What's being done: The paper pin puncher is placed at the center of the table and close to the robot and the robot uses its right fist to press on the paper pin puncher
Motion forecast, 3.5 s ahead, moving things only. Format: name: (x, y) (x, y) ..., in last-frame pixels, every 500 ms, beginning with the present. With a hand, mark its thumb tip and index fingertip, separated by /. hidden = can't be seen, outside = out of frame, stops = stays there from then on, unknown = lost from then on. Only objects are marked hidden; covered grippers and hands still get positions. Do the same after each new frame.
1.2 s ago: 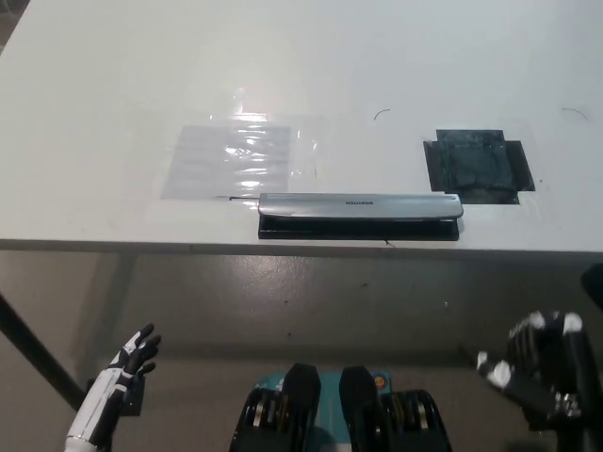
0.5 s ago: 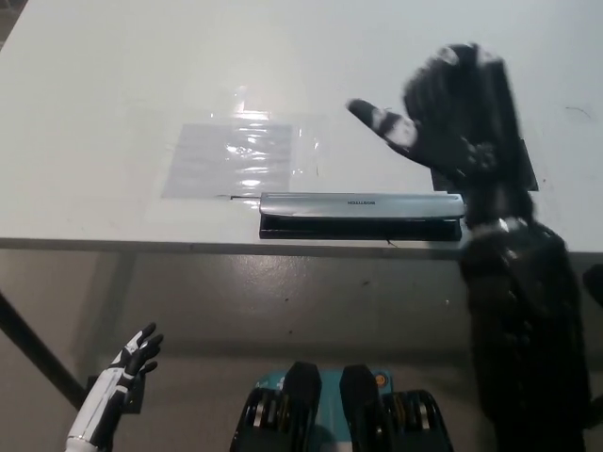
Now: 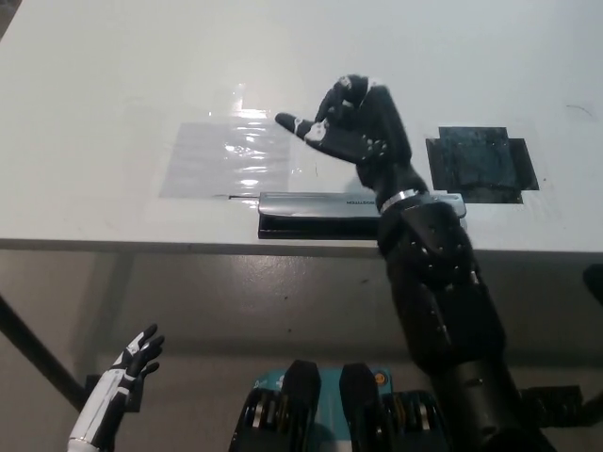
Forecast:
right robot hand: (276, 117)/(317, 120) (272, 168)/(295, 157) (266, 176)/(290, 166) (269, 186)/(295, 175) (300, 170)/(345, 182) (400, 184)/(448, 192) (448, 367)/(477, 339) (441, 412)/(483, 336)

